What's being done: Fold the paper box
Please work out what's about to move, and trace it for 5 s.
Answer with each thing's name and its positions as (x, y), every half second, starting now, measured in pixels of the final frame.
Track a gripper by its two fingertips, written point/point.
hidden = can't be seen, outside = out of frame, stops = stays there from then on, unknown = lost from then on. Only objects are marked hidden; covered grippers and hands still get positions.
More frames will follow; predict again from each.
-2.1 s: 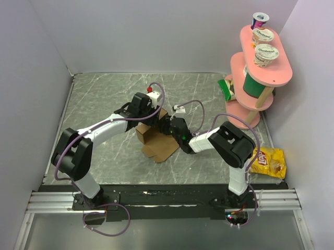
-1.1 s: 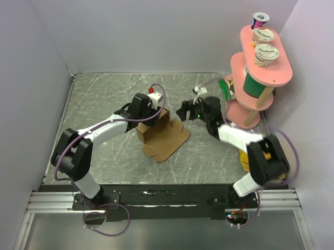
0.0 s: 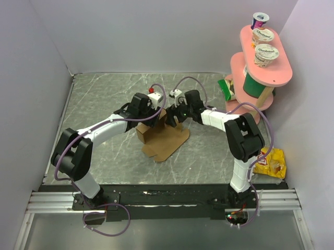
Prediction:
brown cardboard box: (161, 135) (162, 135) (163, 134) (164, 133) (164, 133) (169, 140) (172, 148) (172, 151) stops
robot's left gripper: (151, 118)/(158, 122) (151, 118)/(159, 122) (144, 115)/(157, 121) (141, 118)/(154, 124) (145, 124)/(156, 129) (150, 130)/(156, 135) (156, 135)/(160, 140) (159, 140)/(161, 145) stops
robot's right gripper: (166, 123)/(174, 115) (162, 116)/(170, 109) (158, 116)/(165, 109) (159, 119)/(165, 113) (162, 124)/(169, 120) (174, 124)/(185, 120) (192, 128)/(204, 123) (187, 131)/(196, 125) (178, 136)/(186, 128) (174, 136)/(182, 129) (174, 133)/(182, 128)

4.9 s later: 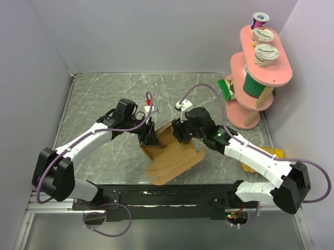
brown cardboard box: (172, 152) (172, 151) (173, 150) (173, 152) (170, 149) (160, 138) (158, 139) (160, 148) stops
robot's left gripper: (159, 139)/(161, 144) (159, 137)/(162, 142) (161, 136)/(164, 141) (161, 139)/(164, 144) (157, 140)/(161, 144) (146, 148)/(153, 146) (139, 143)/(148, 135) (132, 147)/(142, 140) (133, 127)/(146, 122) (136, 125)/(149, 122) (140, 122)/(153, 119)
robot's right gripper: (173, 134)/(181, 128) (179, 129)/(183, 127) (182, 127)/(183, 127) (181, 130)/(185, 128) (178, 132)/(191, 127) (186, 125)/(201, 124) (174, 149)/(187, 145) (174, 158)/(186, 153) (175, 155)/(189, 154) stops

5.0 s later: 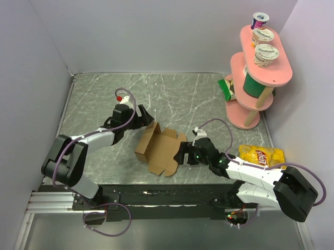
brown cardboard box: (159, 149) (160, 149) (160, 149) (157, 150) (156, 150) (155, 149) (152, 148) (150, 146) (152, 129) (158, 121) (169, 125)
robot's left gripper: (140, 122)/(153, 119) (146, 121)/(160, 119) (145, 120)/(161, 120) (141, 121)/(157, 121) (133, 124)/(149, 122) (132, 134)/(146, 131) (132, 136)/(145, 132) (132, 137)/(145, 133) (131, 136)/(144, 132) (123, 124)/(137, 123) (133, 118)/(145, 121)
robot's right gripper: (174, 157)/(188, 156) (174, 158)/(188, 157) (175, 157)/(188, 157) (176, 152)/(190, 151) (173, 156)/(184, 159) (170, 153)/(176, 155) (168, 148)/(173, 149) (167, 144)/(170, 145) (166, 140)/(166, 140) (171, 107)/(171, 107) (172, 113)/(172, 113)

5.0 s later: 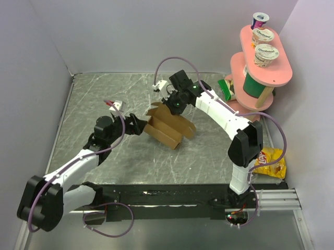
brown cardboard box: (169, 126) (169, 130) (167, 134) (167, 133) (167, 131) (167, 125) (167, 120) (170, 122) (171, 125) stops
robot's left gripper: (134, 118)/(146, 121) (142, 116)/(153, 121) (146, 117)/(153, 120) (150, 119)/(152, 120) (151, 119)/(151, 119) (146, 121)/(146, 121) (146, 123)/(146, 123) (149, 124)/(149, 124) (149, 127)/(149, 127) stops
robot's right gripper: (172, 114)/(172, 114) (171, 118)/(171, 118) (170, 119)/(170, 119) (170, 118)/(170, 118) (165, 118)/(166, 116) (176, 114)/(191, 104) (183, 123)/(196, 117) (183, 113)/(193, 106) (182, 114)/(191, 107) (184, 116)/(189, 113) (182, 115)/(184, 114)

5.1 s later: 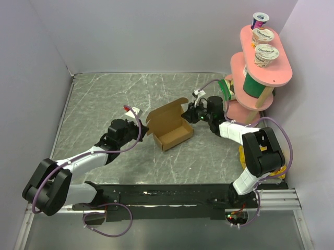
brown cardboard box: (170, 125) (168, 124) (166, 125) (166, 128) (166, 131) (170, 137) (173, 142) (174, 146) stops
robot's left gripper: (148, 128)/(148, 128) (147, 127)/(147, 127) (147, 124)/(147, 124) (149, 124)/(149, 124) (150, 130)/(150, 130) (153, 134)/(153, 134) (155, 138)/(155, 138) (156, 139)/(157, 139) (149, 145)/(164, 149) (148, 156)/(165, 162) (143, 154)/(157, 160)
robot's right gripper: (181, 115)/(183, 114) (180, 113)/(181, 113) (181, 118)/(181, 118) (183, 124)/(183, 124) (183, 128)/(183, 128) (180, 131)/(194, 130) (188, 126)/(202, 125) (179, 130)/(190, 128) (182, 137)/(192, 136) (183, 140)/(194, 140) (182, 144)/(193, 143)

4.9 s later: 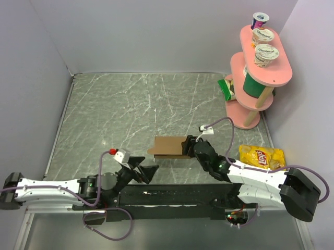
robot's left gripper: (144, 156)/(158, 163) (149, 144)/(164, 146) (147, 151)/(157, 150) (141, 142)/(154, 141) (134, 133)/(146, 130) (134, 133)/(145, 130) (133, 132)/(144, 129) (132, 131)/(144, 128) (133, 134)/(144, 132) (135, 136)/(145, 134) (137, 140)/(148, 137)
robot's right gripper: (182, 143)/(192, 143) (182, 146)/(192, 146) (182, 148)/(192, 148) (182, 150)/(198, 147) (164, 166)/(174, 151) (165, 168)/(171, 152) (166, 158)/(169, 149) (168, 155)/(169, 152) (169, 158)/(170, 154) (166, 173)/(171, 157) (175, 142)/(191, 133)

